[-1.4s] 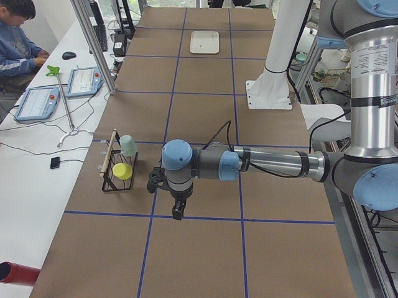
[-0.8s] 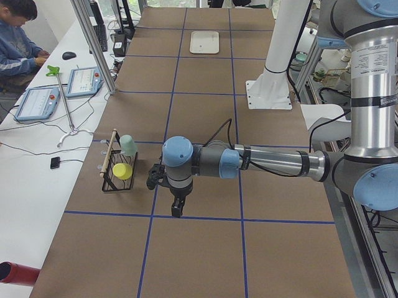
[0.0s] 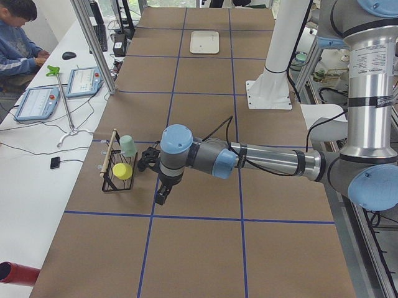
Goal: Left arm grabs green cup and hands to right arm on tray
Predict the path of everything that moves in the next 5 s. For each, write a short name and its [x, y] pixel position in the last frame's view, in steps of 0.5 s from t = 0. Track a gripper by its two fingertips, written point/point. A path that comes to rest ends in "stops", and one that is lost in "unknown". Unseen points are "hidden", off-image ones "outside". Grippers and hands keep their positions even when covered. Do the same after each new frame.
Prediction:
pale green cup: [128, 146] [128, 146] [128, 146] [128, 146] [128, 146] [128, 146] [128, 146] [128, 141] [127, 135] [129, 126] [139, 102]
robot's left gripper: [145, 189]/[158, 171] [128, 173]/[141, 157] [129, 147]/[139, 131] [122, 140]/[130, 125] [120, 144]/[128, 131] [122, 148]/[130, 136] [122, 149]/[129, 138] [123, 146]/[128, 138] [121, 139]/[127, 130] [123, 127]/[129, 116] [132, 106]/[136, 95]
robot's right gripper: [200, 7]/[195, 1] [188, 10]/[183, 5] [181, 21]/[177, 16] [178, 30]/[175, 25] [178, 31]/[174, 26] [178, 31]/[174, 26] [178, 31]/[174, 26] [178, 31]/[174, 26] [178, 31]/[174, 26] [178, 31]/[174, 26] [175, 32]/[172, 28]

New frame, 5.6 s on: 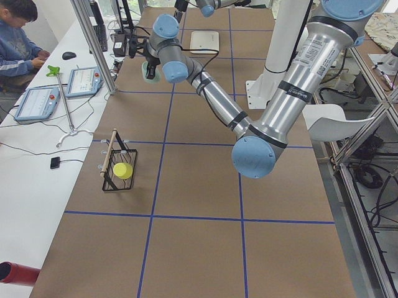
robot's left gripper: [151, 70]/[153, 57] [166, 49]/[166, 35] [182, 33]/[182, 19] [188, 27]/[188, 12] [195, 24]/[195, 9] [199, 23]/[199, 8] [201, 23]/[200, 8] [201, 23]/[201, 8] [200, 21]/[201, 6] [195, 22]/[197, 1] [189, 23]/[191, 2]
robot's right gripper: [175, 32]/[173, 32] [183, 27]/[179, 34] [198, 15]/[192, 30] [204, 5]/[197, 23] [205, 0]/[198, 19] outside/[200, 19] outside/[201, 18] [207, 1]/[202, 15] [205, 4]/[203, 11] [205, 5]/[205, 6] [197, 13]/[197, 13]

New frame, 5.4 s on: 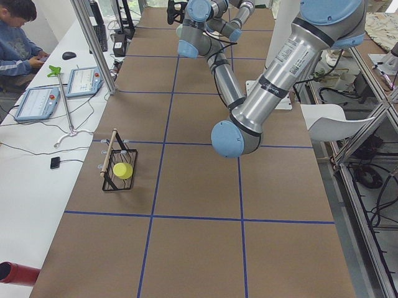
pale green cup: [183, 32] [179, 30] [179, 27] [184, 21] [191, 16] [196, 12] [198, 16] [199, 28] [202, 34] [204, 39] [204, 39]
robot's left gripper: [186, 30]/[188, 9] [177, 59]/[180, 40] [164, 89]/[169, 74] [152, 134]/[163, 121] [153, 174]/[166, 158] [176, 214]/[185, 194] [192, 229]/[198, 206] stops
robot's right gripper: [187, 25]/[187, 26] [176, 36]/[176, 37] [178, 31]/[178, 31] [188, 26]/[188, 26] [193, 21]/[193, 20] [199, 17]/[199, 17] [199, 21]/[199, 21] [200, 34]/[200, 34] [205, 41]/[204, 40] [205, 43]/[204, 41] [202, 41]/[200, 34]

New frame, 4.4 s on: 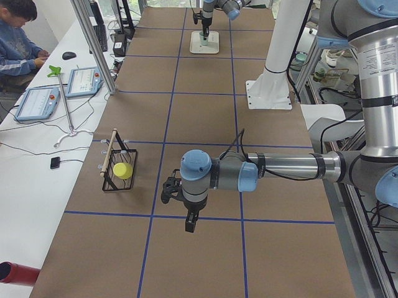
robot's left gripper: [191, 228]/[198, 206] [191, 228]/[197, 206] [192, 229]/[198, 207] [192, 229]/[198, 207] [196, 220]/[201, 198] [194, 216]/[199, 193] stops
robot's right gripper: [205, 43]/[205, 42] [203, 42]/[201, 37] [200, 30]/[197, 24] [200, 16]/[196, 9] [204, 11]/[201, 5] [208, 11]/[205, 5] stops

